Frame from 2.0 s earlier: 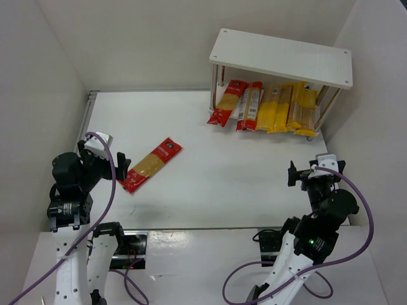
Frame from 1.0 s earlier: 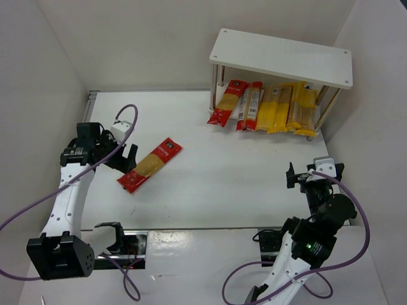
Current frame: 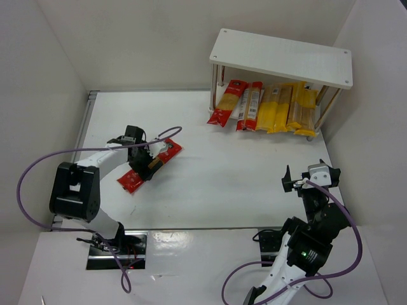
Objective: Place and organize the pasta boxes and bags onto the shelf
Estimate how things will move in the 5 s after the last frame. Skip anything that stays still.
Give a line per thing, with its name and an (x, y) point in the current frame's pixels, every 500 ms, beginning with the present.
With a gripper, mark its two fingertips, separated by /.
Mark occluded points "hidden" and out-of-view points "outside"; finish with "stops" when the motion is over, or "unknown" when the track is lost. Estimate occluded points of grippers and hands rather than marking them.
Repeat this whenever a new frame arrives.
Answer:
red spaghetti bag: (150, 165) (151, 161) (155, 157) (166, 152) (185, 144) (206, 122) (222, 112) (231, 107) (236, 106) stops
robot's left gripper: (138, 164)/(150, 178) (142, 168)/(146, 172) (145, 166)/(148, 169) (158, 157)/(161, 160) (177, 150)/(180, 153) (201, 130)/(205, 132) (217, 124)/(221, 125) (226, 117)/(230, 118) (231, 114)/(235, 115) stops
robot's right gripper: (290, 163)/(321, 157) (290, 163)/(321, 158) (289, 164)/(320, 158) (289, 164)/(320, 159) (290, 163)/(322, 159) (296, 161)/(327, 159) (300, 159)/(332, 160) (302, 159)/(334, 160) stops

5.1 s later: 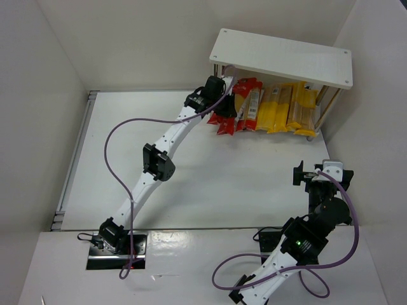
robot's left gripper: (232, 113)/(236, 114) (232, 109)/(236, 109) (229, 98)/(245, 103) (218, 100)/(235, 108) (199, 94)/(216, 102) (182, 95)/(197, 104) (153, 133)/(169, 144) (115, 140)/(138, 148) (97, 149)/(124, 156) (94, 151)/(121, 156) (94, 151)/(121, 156)

